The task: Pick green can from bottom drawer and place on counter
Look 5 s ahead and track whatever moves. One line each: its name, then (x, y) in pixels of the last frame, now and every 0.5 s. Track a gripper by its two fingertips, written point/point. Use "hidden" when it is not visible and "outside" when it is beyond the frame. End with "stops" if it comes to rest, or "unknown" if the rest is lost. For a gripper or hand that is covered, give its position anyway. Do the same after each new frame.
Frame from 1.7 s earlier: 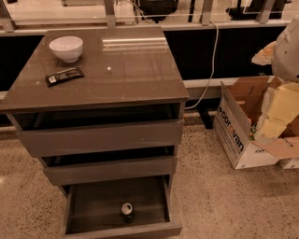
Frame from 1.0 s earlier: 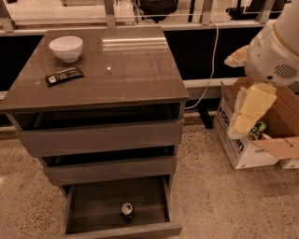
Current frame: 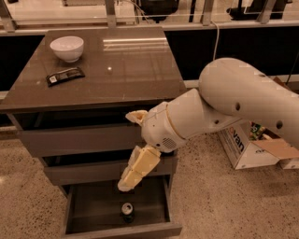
robot gripper: (127, 116)/(122, 188) (130, 144)/(132, 212) (126, 166)/(126, 229) (122, 177)/(119, 237) (129, 173)/(124, 229) (139, 171)/(133, 222) (137, 172)/(130, 218) (134, 174)/(126, 217) (135, 180)/(126, 220) (135, 186)/(127, 223) (135, 190)/(126, 223)

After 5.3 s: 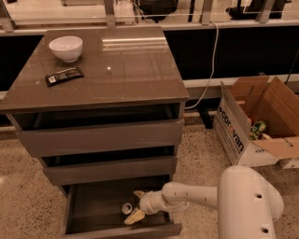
green can: (128, 213) (128, 213) (128, 213) (127, 211) (127, 206) (129, 201) (136, 195) (143, 185) (154, 166) (167, 143) (166, 126)
robot gripper: (134, 192)/(126, 223) (134, 193)/(125, 223) (132, 195)/(125, 220) (130, 197)/(125, 216) (128, 194)/(124, 211) (128, 190)/(127, 207) (135, 183)/(135, 204) (143, 172)/(145, 196) (155, 151)/(158, 175) (169, 124)/(173, 149) (168, 106)/(172, 129)

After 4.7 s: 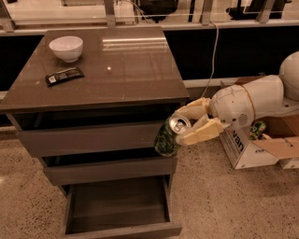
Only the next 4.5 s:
green can: (171, 136) (164, 121) (156, 105) (151, 94) (148, 90) (143, 78) (147, 72) (152, 70) stops
robot gripper: (173, 115)/(178, 141) (165, 101)/(169, 123) (156, 87)/(161, 106) (149, 76)/(154, 93) (147, 71)/(151, 88) (141, 60)/(146, 74) (145, 56)/(146, 67) (149, 54)/(148, 64) (147, 54)/(145, 65) (146, 54)/(144, 67)

